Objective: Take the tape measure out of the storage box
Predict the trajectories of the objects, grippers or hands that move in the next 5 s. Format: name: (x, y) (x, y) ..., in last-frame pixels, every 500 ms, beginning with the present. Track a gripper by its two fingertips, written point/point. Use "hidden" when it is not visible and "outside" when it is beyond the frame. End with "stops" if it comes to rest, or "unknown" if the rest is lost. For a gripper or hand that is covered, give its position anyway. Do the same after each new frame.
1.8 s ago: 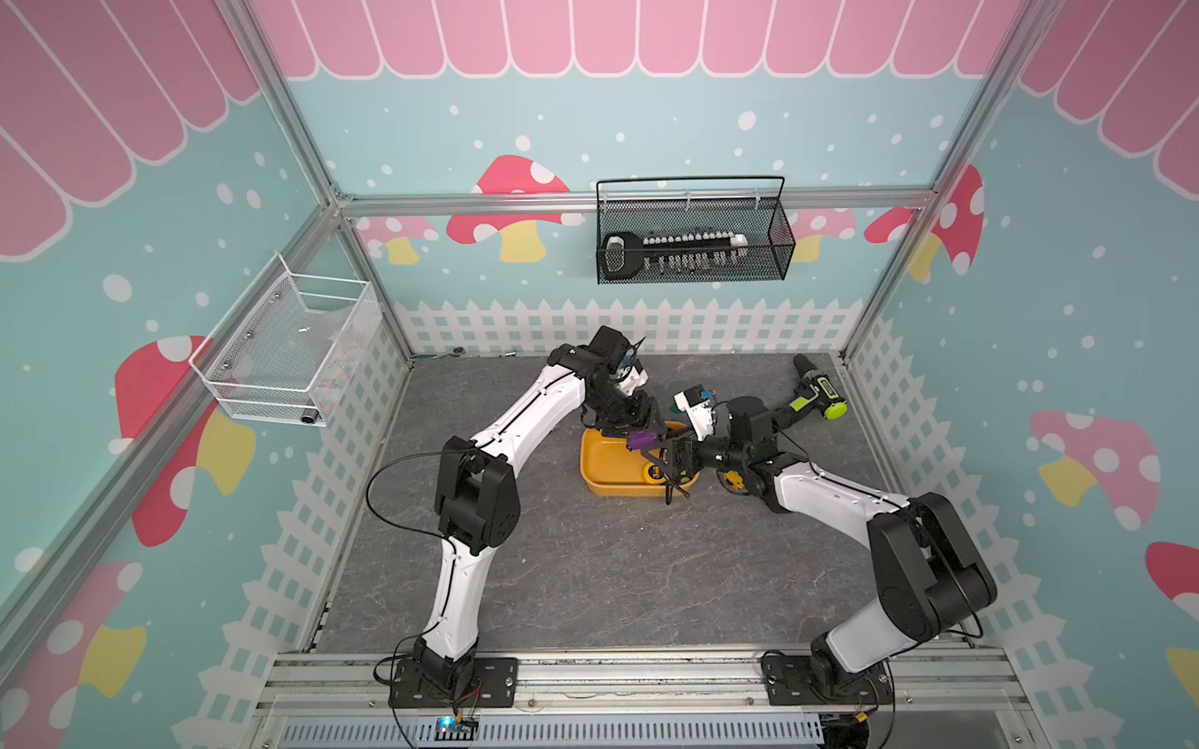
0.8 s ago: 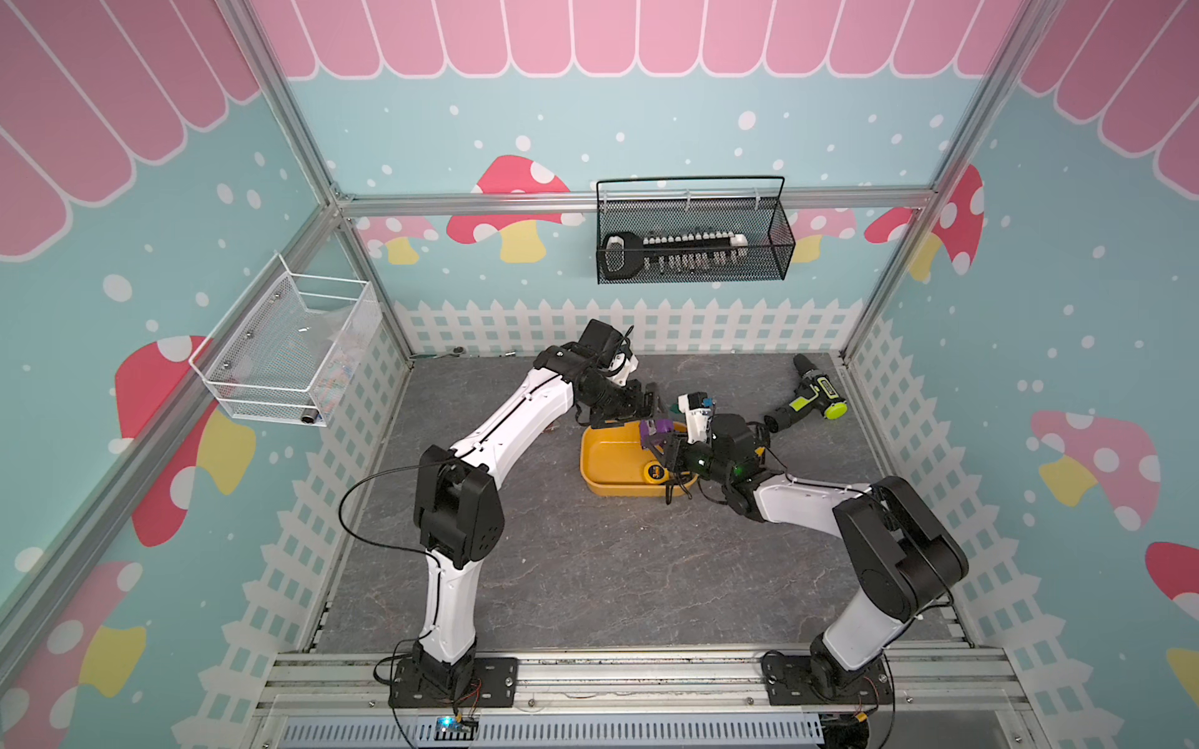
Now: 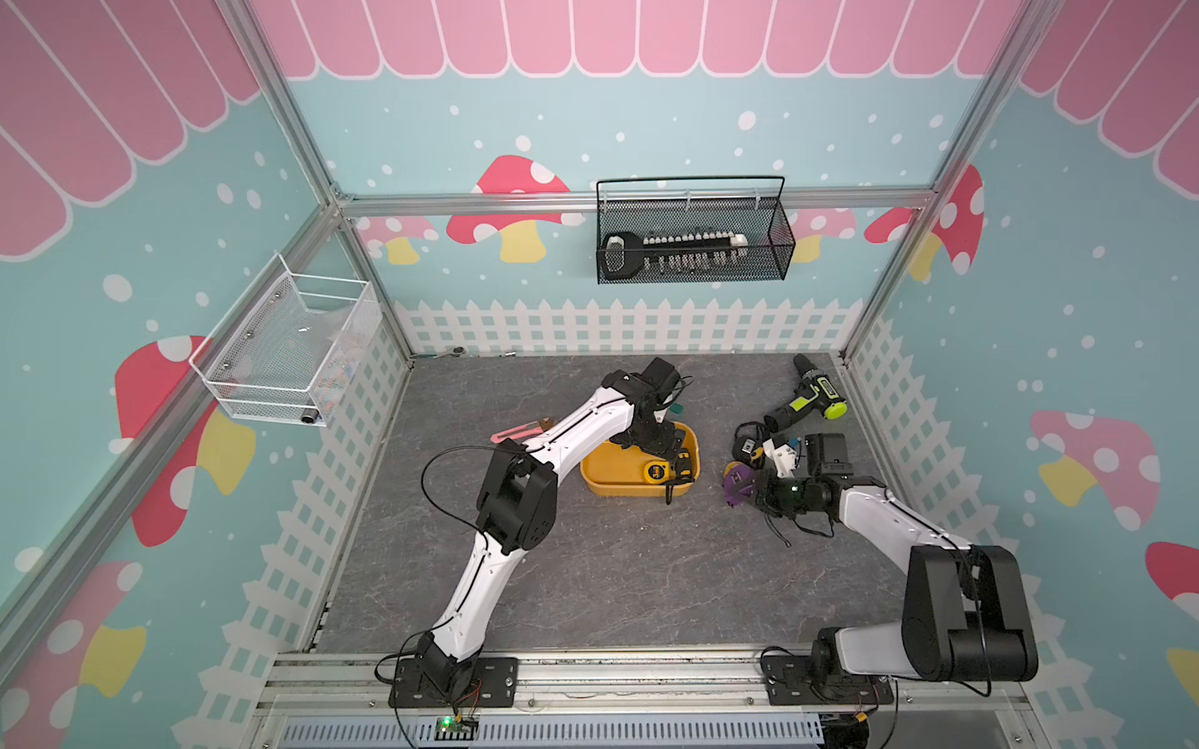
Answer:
purple tape measure: (738, 485) (727, 509) stops
yellow and black tape measure: hidden hidden hidden hidden hidden hidden (641, 429) (651, 436) (663, 442) (703, 446) (727, 466)
robot's left gripper: (634, 444)/(674, 456) (640, 437)/(680, 449) (648, 432)/(688, 443) (648, 432)/(688, 442) (653, 433)/(679, 438) (635, 435)/(659, 440) (631, 420)/(655, 417) (652, 441)/(673, 433) (662, 446)/(682, 439) (649, 438)/(687, 429) (649, 453)/(690, 466)
robot's right gripper: (731, 491)/(740, 496) (721, 515)/(738, 524) (731, 483)/(762, 488) (733, 485)/(764, 488) (729, 481)/(759, 483) (724, 476)/(751, 479) (680, 468)/(702, 456) (659, 455)/(679, 435) (658, 448)/(669, 439) (677, 452)/(684, 448) (720, 470)/(727, 473)

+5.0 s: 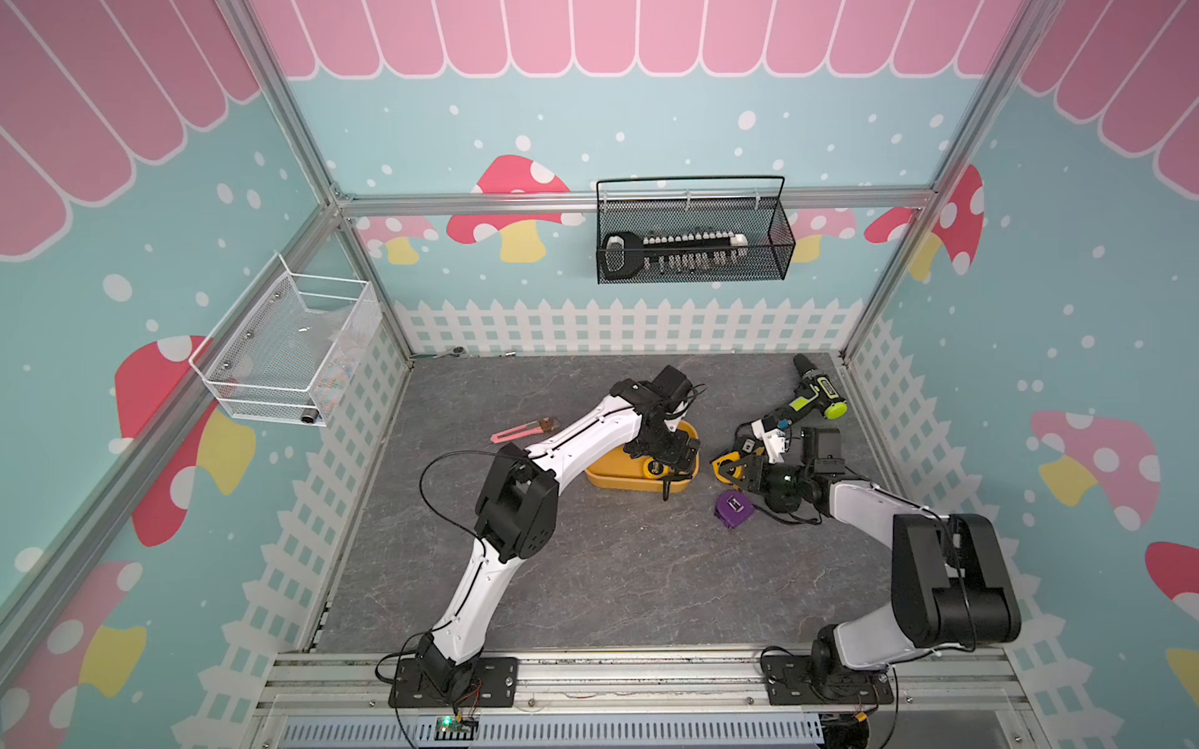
yellow and black tape measure: (727, 466) (701, 474) (708, 482) stops
black tape measure: (682, 461) (680, 459) (678, 459) (671, 456) (648, 437) (654, 436) (667, 440) (674, 439) (696, 432) stops
small yellow tape measure: (654, 468) (652, 466) (650, 466) (641, 468) (630, 468) stops
robot's left gripper: (649, 453)/(690, 466) (654, 440)/(693, 455) (651, 450)/(687, 466) (657, 456)/(675, 465) (645, 450)/(658, 453) (658, 447)/(670, 447) (665, 450)/(677, 448) (663, 443)/(682, 440) (622, 406)/(664, 410) (614, 454)/(654, 472) (616, 462)/(654, 481)
robot's right gripper: (721, 470)/(727, 473) (695, 474)/(709, 480) (717, 458)/(740, 464) (718, 460)/(741, 466) (708, 463)/(729, 467) (666, 463)/(688, 452) (654, 454)/(679, 439) (655, 448)/(676, 437) (700, 436)/(722, 432) (703, 427)/(715, 426) (696, 451)/(723, 449)

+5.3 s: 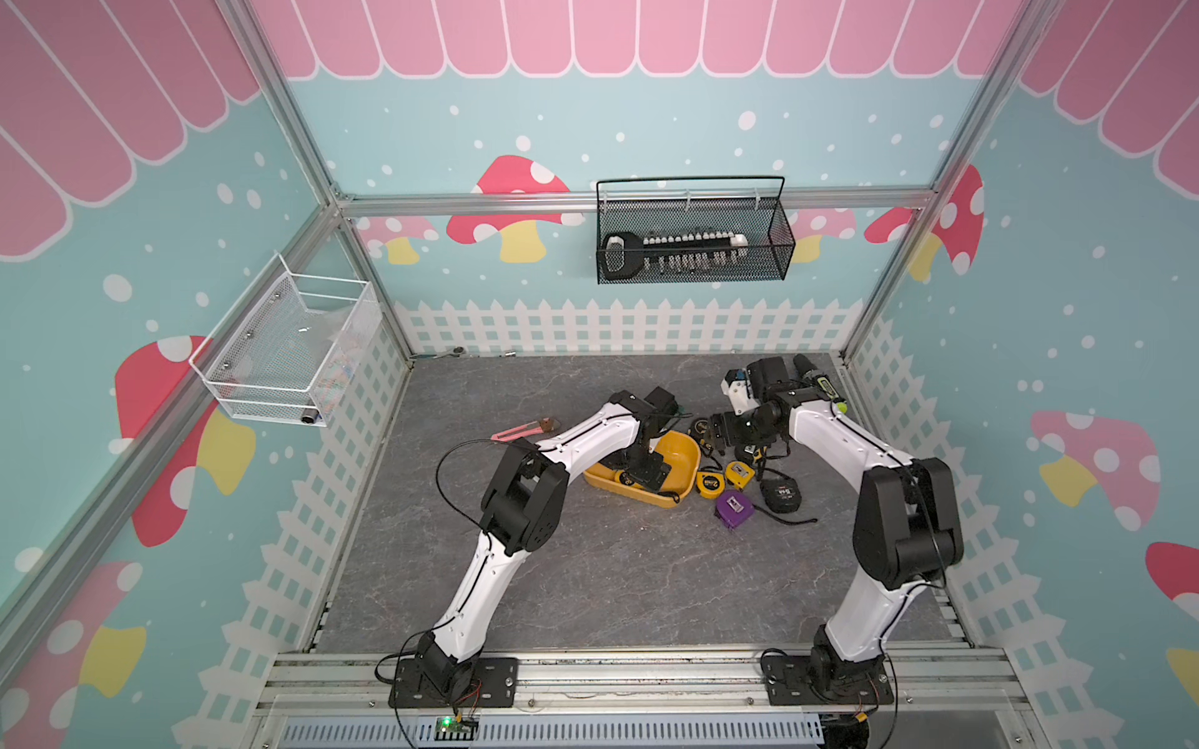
small yellow tape measure: (624, 477) (615, 488) (607, 499) (603, 504) (604, 504) (612, 495) (620, 476) (629, 443) (634, 433) (640, 433) (665, 431)
yellow storage box: (641, 463) (634, 474) (628, 486) (626, 492) (627, 494) (630, 487) stops
robot's left gripper: (615, 469)/(652, 489) (625, 474)/(643, 485) (614, 453)/(650, 472) (588, 487)/(623, 513) (592, 501)/(623, 523) (603, 496)/(627, 511) (620, 473)/(646, 483) (625, 438)/(651, 433) (631, 447)/(657, 438) (632, 439)/(657, 428) (611, 424)/(651, 410)
robot's right gripper: (706, 438)/(741, 434) (713, 437)/(750, 432) (712, 445)/(748, 438) (709, 450)/(748, 440) (711, 452)/(749, 442) (714, 453)/(754, 443) (711, 455)/(750, 445) (672, 474)/(697, 465) (642, 453)/(663, 445) (635, 435)/(643, 434) (660, 435)/(666, 435)

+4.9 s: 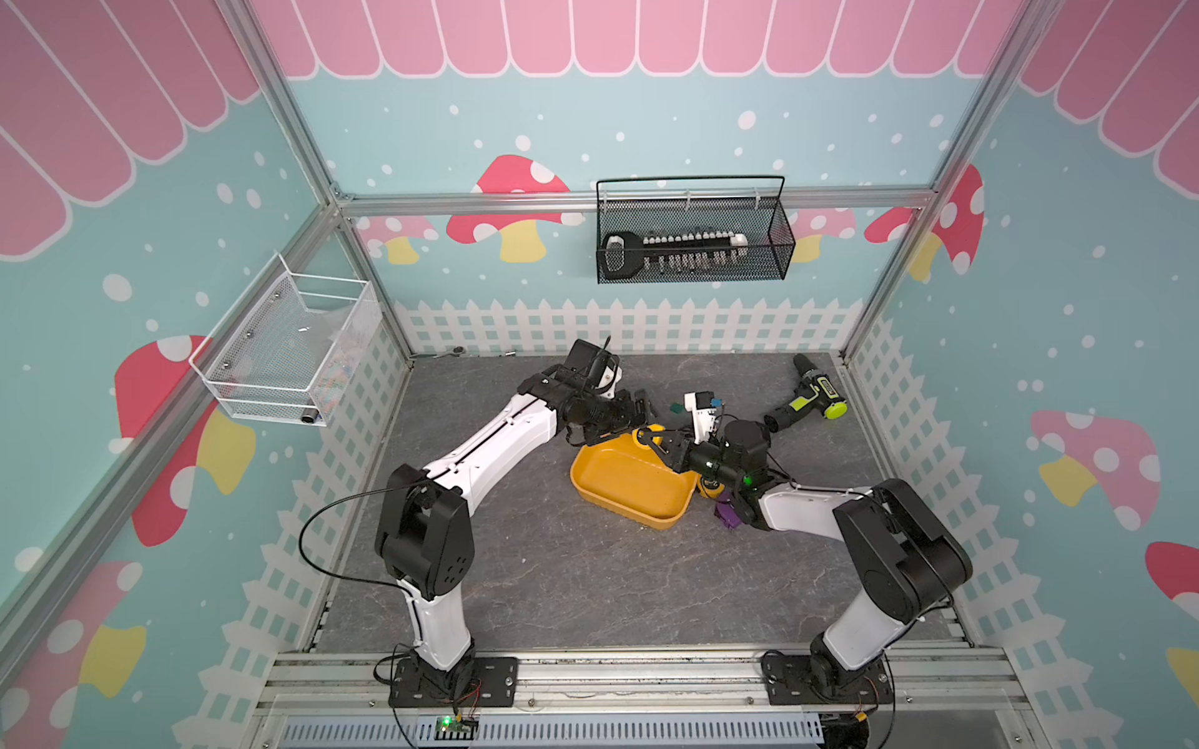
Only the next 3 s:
small yellow tape measure: (652, 436) (716, 412) (695, 451) (688, 466) stops
robot's left gripper: (620, 434)/(659, 419) (560, 424)/(605, 417) (516, 436)/(562, 425) (496, 449)/(541, 436) (462, 469)/(509, 463) (450, 452)/(496, 444) (463, 448)/(507, 444)
robot's right gripper: (646, 434)/(652, 433) (714, 412)/(721, 414) (690, 451)/(698, 453) (693, 444)/(729, 442) (770, 465)/(819, 459) (759, 465)/(805, 457) (754, 455)/(799, 445)

